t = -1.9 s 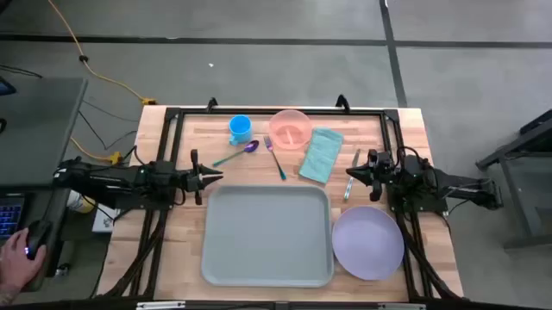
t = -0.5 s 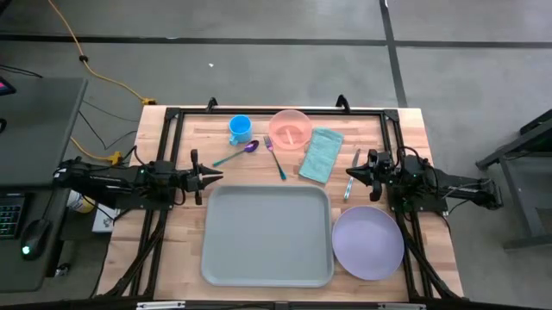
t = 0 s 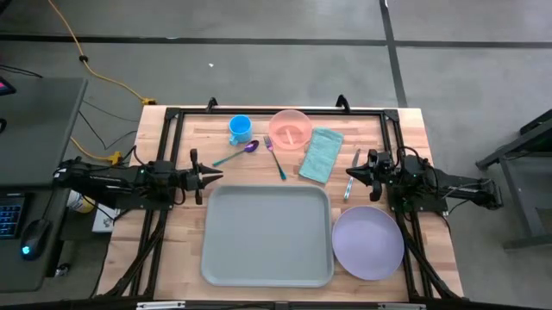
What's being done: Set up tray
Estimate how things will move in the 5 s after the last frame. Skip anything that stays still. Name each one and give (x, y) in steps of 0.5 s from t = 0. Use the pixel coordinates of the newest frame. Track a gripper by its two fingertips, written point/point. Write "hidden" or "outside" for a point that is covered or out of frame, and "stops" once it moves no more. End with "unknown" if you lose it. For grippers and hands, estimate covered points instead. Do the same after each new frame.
robot's left gripper: (223, 173)/(223, 177) (220, 161)/(222, 165) (219, 158)/(221, 162) (219, 158)/(221, 162) (217, 153)/(219, 157) (206, 139)/(208, 144) (208, 138)/(210, 143) (206, 134)/(209, 138) (222, 143)/(226, 146) (234, 131)/(237, 135) (228, 129)/(228, 134)
robot's right gripper: (346, 172)/(346, 172) (346, 172)/(346, 172) (346, 172)/(346, 172) (346, 171)/(346, 171) (350, 162)/(350, 162) (375, 141)/(375, 141) (372, 122)/(372, 122) (348, 118)/(348, 118) (344, 121)/(344, 121) (345, 123)/(345, 123) (342, 131)/(342, 131)

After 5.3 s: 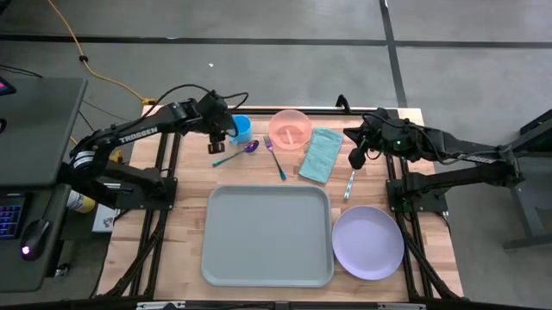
blue cup: (241, 129) (241, 129) (241, 129) (241, 129) (241, 129) (240, 130) (239, 132) (239, 134) (245, 142) (261, 159) (279, 170)
robot's left gripper: (224, 121)/(226, 133) (229, 112)/(238, 123) (231, 110)/(239, 121) (230, 111)/(237, 122) (230, 114)/(238, 125) (234, 118)/(238, 124) (236, 121)/(236, 121) (234, 122)/(234, 122) (242, 129)/(242, 129) (259, 151)/(259, 151) (277, 154)/(277, 155)

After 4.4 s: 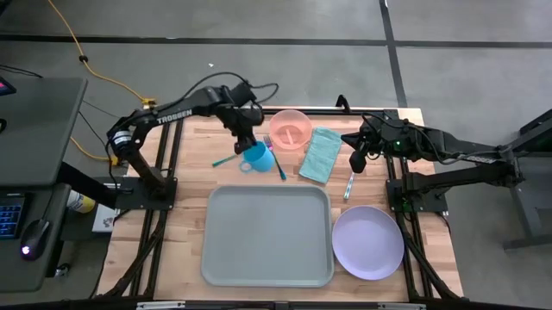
blue cup: (258, 157) (275, 167) (291, 181) (302, 192) (309, 195) (308, 196) (308, 198) (314, 200) stops
robot's left gripper: (257, 146)/(257, 146) (275, 153)/(275, 153) (293, 169)/(293, 170) (303, 179)/(303, 179) (309, 183)/(309, 184) (310, 183)/(310, 183) (310, 186)/(310, 187) (316, 187)/(316, 189) (314, 189)/(313, 191) (316, 187)/(315, 191) (315, 183)/(314, 192)
robot's right gripper: (340, 138)/(340, 138) (340, 138)/(340, 138) (354, 124)/(354, 124) (383, 121)/(383, 121) stops

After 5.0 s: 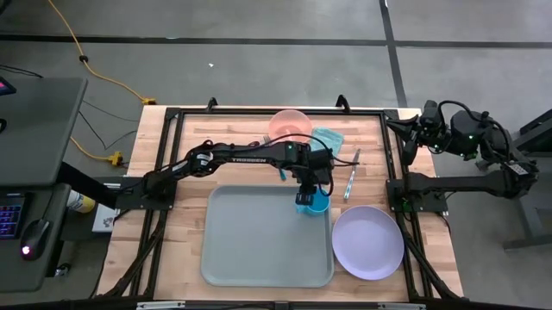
robot's left gripper: (315, 183)/(314, 192) (318, 171)/(316, 184) (300, 128)/(300, 143) (251, 103)/(253, 119) (241, 137)/(243, 151) (235, 146)/(238, 159) (236, 149)/(238, 163) (237, 153)/(238, 167) stops
robot's right gripper: (383, 123)/(383, 123) (383, 125)/(383, 125) (384, 127)/(384, 127) (393, 125)/(393, 125) (395, 123)/(395, 123) (378, 137)/(378, 136) (375, 169)/(375, 169) (367, 175)/(367, 175) (366, 187)/(366, 187) (363, 200)/(363, 200) (355, 203)/(357, 197)

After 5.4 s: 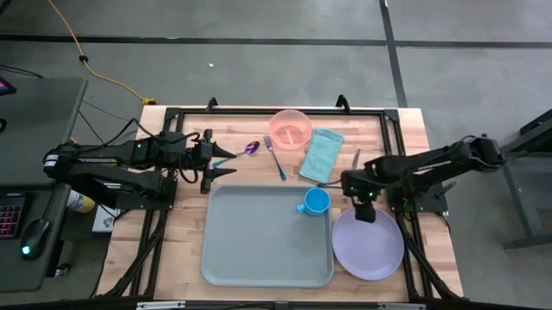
blue cup: (316, 201) (316, 201) (315, 201) (307, 200) (294, 199) (289, 198) hidden (289, 198) stops
purple plate: (367, 243) (367, 243) (367, 243) (360, 244) (347, 244) (328, 233) (295, 219) (252, 215) (226, 223) (229, 234) (234, 239)
gray tray: (267, 236) (267, 236) (267, 236) (259, 235) (247, 232) (242, 232) stops
robot's left gripper: (236, 157)/(236, 171) (236, 157)/(236, 171) (236, 158)/(236, 172) (236, 158)/(236, 172) (236, 158)/(235, 173) (236, 158)/(236, 172) (236, 157)/(235, 171) (202, 133)/(204, 149) (192, 131)/(194, 148) stops
robot's right gripper: (357, 212)/(358, 201) (351, 216)/(352, 205) (350, 215)/(352, 207) (356, 212)/(356, 211) (358, 215)/(358, 215) (349, 205)/(349, 205) (314, 184)/(314, 184) (267, 181)/(267, 181) (238, 192)/(238, 192) (247, 204)/(247, 204) (250, 206)/(250, 206)

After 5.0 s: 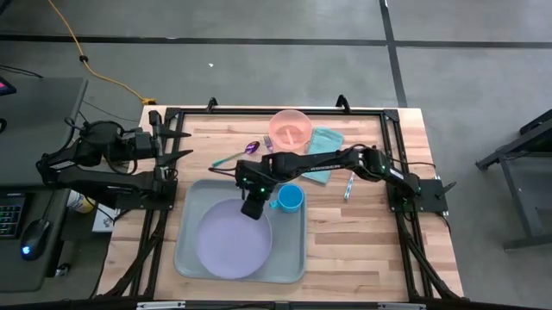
pink bowl: (290, 129) (290, 129) (290, 129) (290, 129) (290, 129) (290, 129) (290, 129) (293, 128) (295, 125) (278, 130) (256, 164)
robot's right gripper: (250, 206)/(250, 206) (254, 205)/(254, 205) (254, 206)/(255, 204) (257, 208)/(258, 205) (258, 163)/(260, 160) (279, 148)/(284, 141) (286, 153)/(290, 145) (290, 145)/(291, 145) (288, 143)/(288, 143) (271, 150)/(271, 150) (254, 194)/(254, 194)

